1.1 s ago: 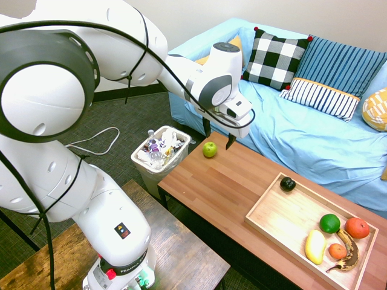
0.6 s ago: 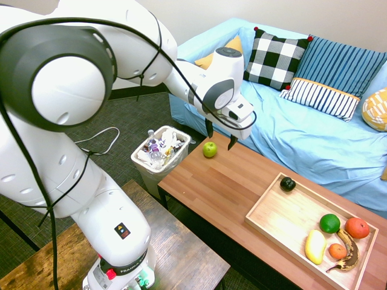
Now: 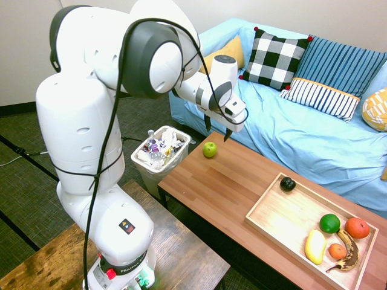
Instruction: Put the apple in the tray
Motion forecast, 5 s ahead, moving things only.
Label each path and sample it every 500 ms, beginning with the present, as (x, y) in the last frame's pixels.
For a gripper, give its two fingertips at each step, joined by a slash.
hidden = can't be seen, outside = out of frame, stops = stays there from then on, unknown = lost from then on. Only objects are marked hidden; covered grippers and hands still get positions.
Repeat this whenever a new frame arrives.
green apple: (209, 149) (209, 149) (209, 149) (209, 149) (219, 145) (237, 143) (269, 166) (286, 205) (287, 213) stops
gripper: (225, 139)/(210, 130) (217, 144)/(204, 136) (216, 151)/(203, 143) (216, 152)/(204, 144) (216, 150)/(206, 143) (242, 144)/(232, 136) (280, 177)/(270, 164) (290, 213)/(282, 198) (290, 223)/(282, 208) (290, 221)/(282, 207) (292, 221)/(282, 203)

